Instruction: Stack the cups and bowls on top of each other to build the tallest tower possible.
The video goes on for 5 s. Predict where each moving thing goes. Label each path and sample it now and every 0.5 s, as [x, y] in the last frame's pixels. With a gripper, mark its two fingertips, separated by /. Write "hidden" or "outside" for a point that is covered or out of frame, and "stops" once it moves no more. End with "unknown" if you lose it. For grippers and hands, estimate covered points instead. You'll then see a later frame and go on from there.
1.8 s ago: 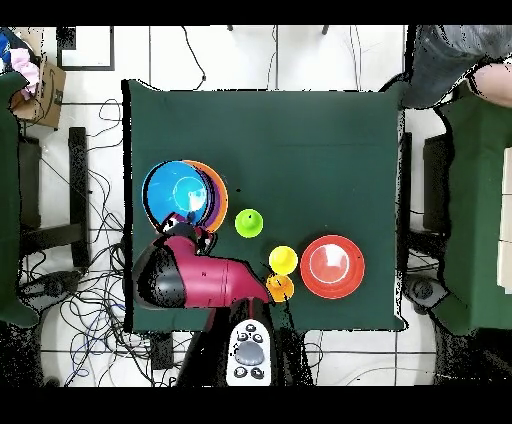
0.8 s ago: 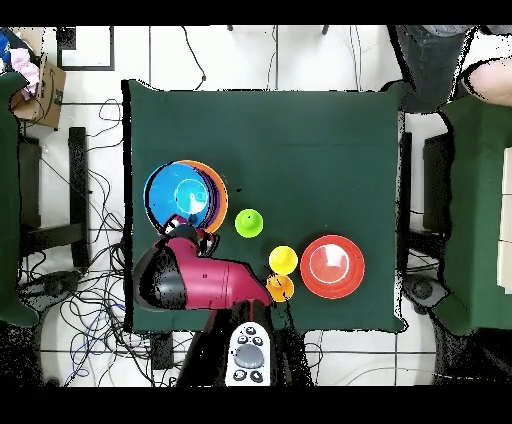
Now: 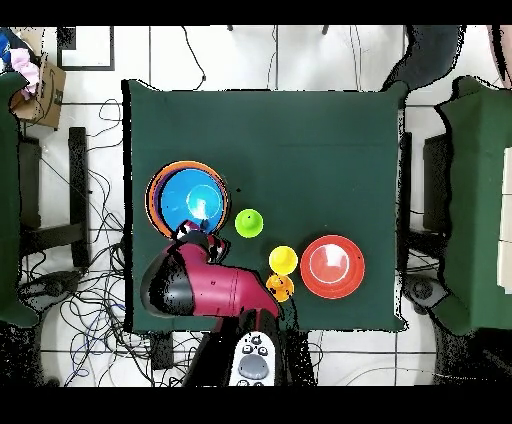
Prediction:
blue bowl: [192, 200] [190, 201] [189, 202] [189, 202] [189, 202] [192, 230] [196, 265] [198, 284] stops
small pink bowl: hidden hidden hidden hidden hidden hidden [202, 246] [256, 240] [263, 226] stops
green cup: [249, 223] [249, 223] [249, 223] [249, 223] [249, 223] [249, 223] [249, 223] [278, 195] [286, 193] stops
gripper: [208, 222]/[209, 223] [206, 223]/[207, 224] [205, 224]/[207, 225] [206, 224]/[207, 225] [206, 224]/[207, 225] [207, 234]/[221, 243] [215, 266]/[228, 275] [210, 283]/[223, 291] [206, 286]/[219, 294] [206, 288]/[220, 296] [214, 291]/[226, 299]

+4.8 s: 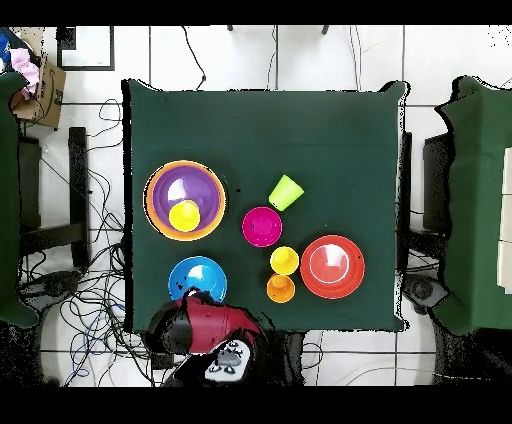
blue bowl: [198, 284] [207, 286] [213, 278] [206, 284] [192, 282] [184, 280] [180, 271] [178, 268] [178, 264] [154, 262] [129, 258]
gripper: [209, 292]/[222, 300] [225, 281]/[237, 289] [230, 276]/[242, 284] [222, 274]/[234, 281] [208, 265]/[221, 272] [207, 270]/[213, 273] [206, 274]/[208, 275] [206, 272]/[208, 274] [197, 270]/[197, 270] [179, 277]/[179, 277] [160, 270]/[160, 270]

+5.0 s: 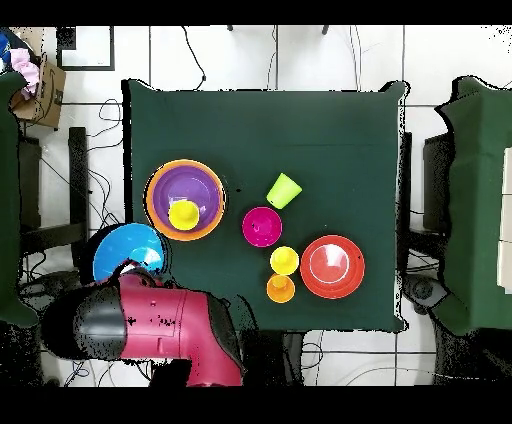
blue bowl: [129, 258] [130, 216] [158, 173] [175, 158] [175, 156] [174, 156] [178, 161] [182, 162] [180, 171] [176, 182] [180, 202]
gripper: [160, 270]/[160, 270] [166, 232]/[166, 232] [190, 192]/[190, 192] [206, 175]/[206, 175] [205, 172]/[205, 172] [204, 172]/[204, 172] [208, 175]/[208, 175] [212, 177]/[212, 177] [209, 186]/[209, 186] [207, 199]/[207, 199] [210, 217]/[210, 217]

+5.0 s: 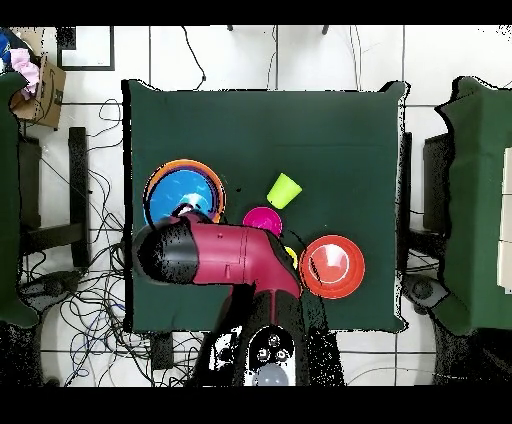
blue bowl: [180, 202] [180, 210] [175, 212] [175, 211] [174, 198] [177, 190] stops
gripper: [211, 219]/[211, 219] [208, 225]/[208, 225] [205, 226]/[205, 226] [205, 223]/[205, 223] [204, 210]/[204, 210] [204, 205]/[204, 205] [204, 205]/[204, 205] [203, 206]/[203, 206] [204, 211]/[204, 211] stops

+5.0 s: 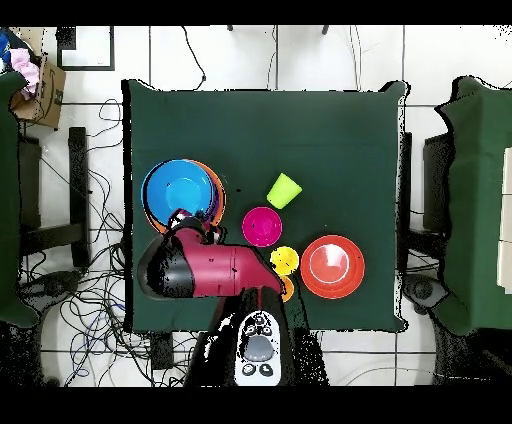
blue bowl: [179, 193] [180, 195] [182, 198] [183, 198] [191, 218] [189, 233] [180, 236] [167, 230] [166, 228] [178, 215] [188, 202]
purple bowl: [186, 198] [186, 198] [186, 198] [186, 198] [186, 198] [186, 199] [188, 198] [188, 198] [188, 196] [190, 187] [196, 182]
orange bowl: [185, 200] [185, 200] [185, 200] [185, 200] [185, 200] [185, 201] [186, 200] [186, 200] [187, 197] [190, 188] [195, 183]
yellow cup: hidden hidden hidden hidden hidden [183, 216] [187, 214] [191, 214] [195, 209] [203, 193] [209, 172]
gripper: [203, 213]/[203, 213] [203, 217]/[203, 217] [204, 220]/[204, 220] [204, 222]/[204, 222] [197, 234]/[212, 242] [198, 247]/[212, 255] [190, 247]/[204, 255] [179, 240]/[193, 248] [187, 231]/[201, 239] [199, 217]/[213, 226] [214, 195]/[227, 204]

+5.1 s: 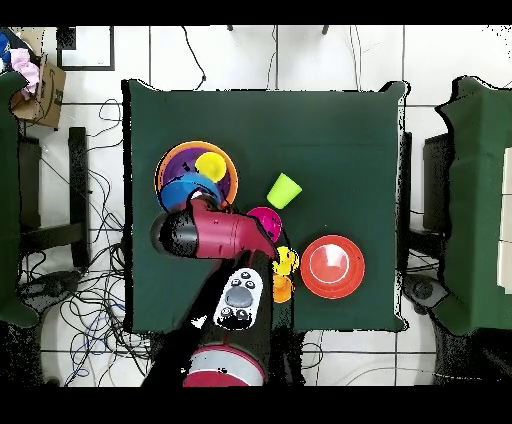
blue bowl: [190, 200] [193, 196] [192, 196] [190, 189] stops
gripper: [216, 191]/[229, 201] [217, 191]/[230, 200] [215, 203]/[225, 210] [214, 203]/[216, 204] [206, 199]/[218, 207] [205, 201]/[219, 210] [204, 204]/[218, 213] [208, 213]/[223, 225] [239, 196]/[253, 209] [274, 174]/[287, 185] [275, 184]/[288, 192]

